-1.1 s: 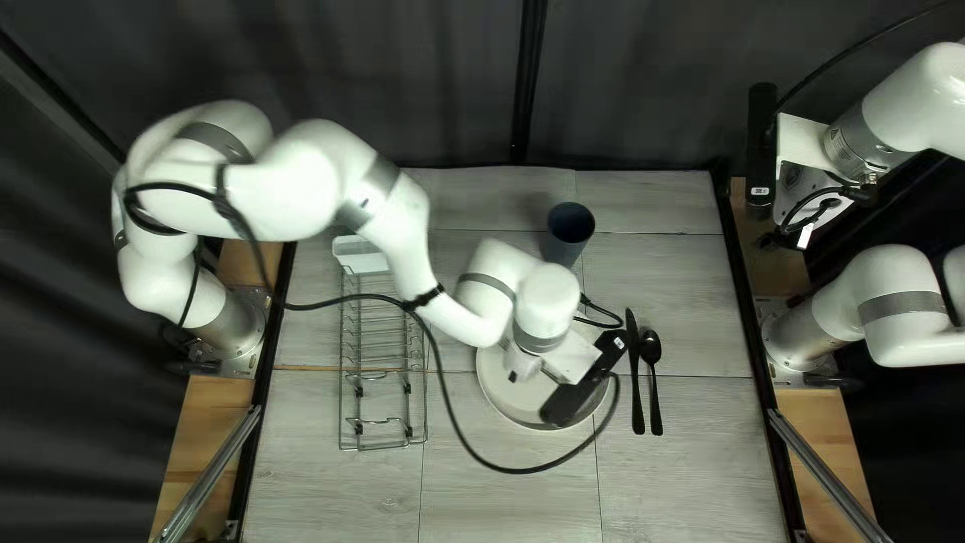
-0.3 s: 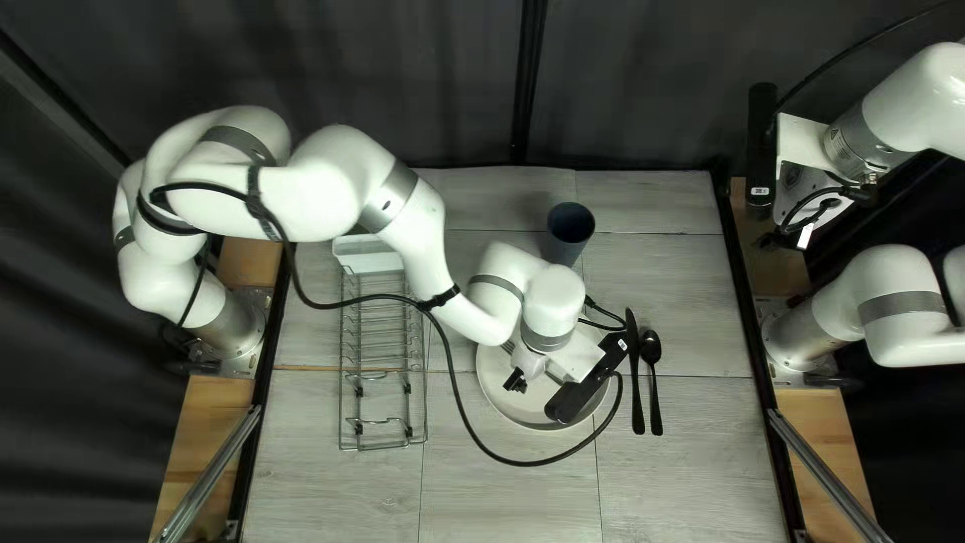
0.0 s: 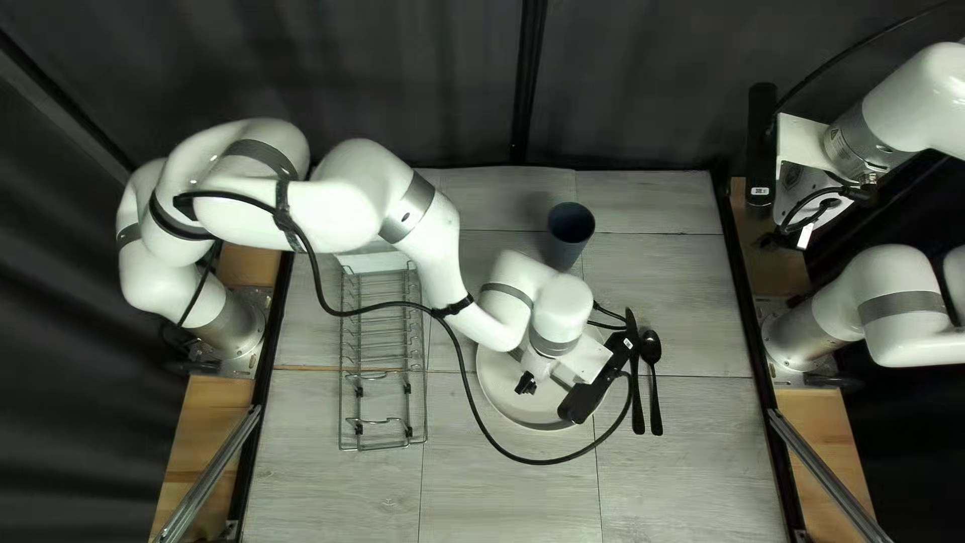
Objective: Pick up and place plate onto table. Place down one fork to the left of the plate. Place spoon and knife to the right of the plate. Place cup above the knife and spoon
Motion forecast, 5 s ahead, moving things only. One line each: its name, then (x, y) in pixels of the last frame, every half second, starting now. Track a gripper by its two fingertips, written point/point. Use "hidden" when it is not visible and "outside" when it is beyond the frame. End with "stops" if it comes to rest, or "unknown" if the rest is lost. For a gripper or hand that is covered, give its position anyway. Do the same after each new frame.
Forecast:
robot's left gripper: (555, 348)/(526, 384) (542, 366)/(537, 374) (538, 370)/(538, 370) (540, 347)/(502, 382) (561, 361)/(529, 396) (543, 378)/(543, 378) (539, 376)/(539, 376) (555, 364)/(517, 397) (558, 364)/(528, 396) (538, 377)/(538, 377) (534, 376)/(534, 376)

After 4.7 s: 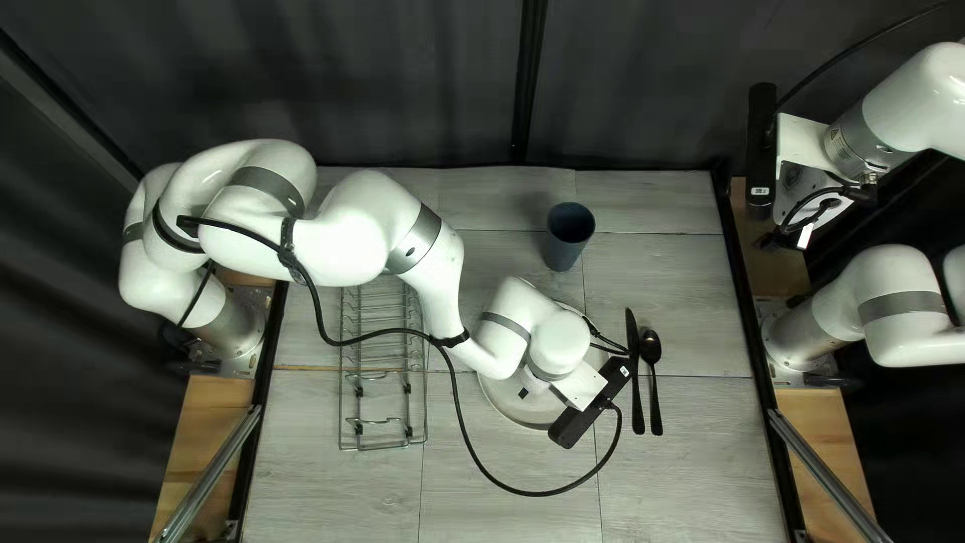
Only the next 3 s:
robot's left gripper: (538, 376)/(538, 376) (522, 375)/(522, 375) (496, 383)/(496, 383) (458, 391)/(458, 391) (459, 374)/(459, 374) (457, 374)/(457, 374) (480, 363)/(431, 365)

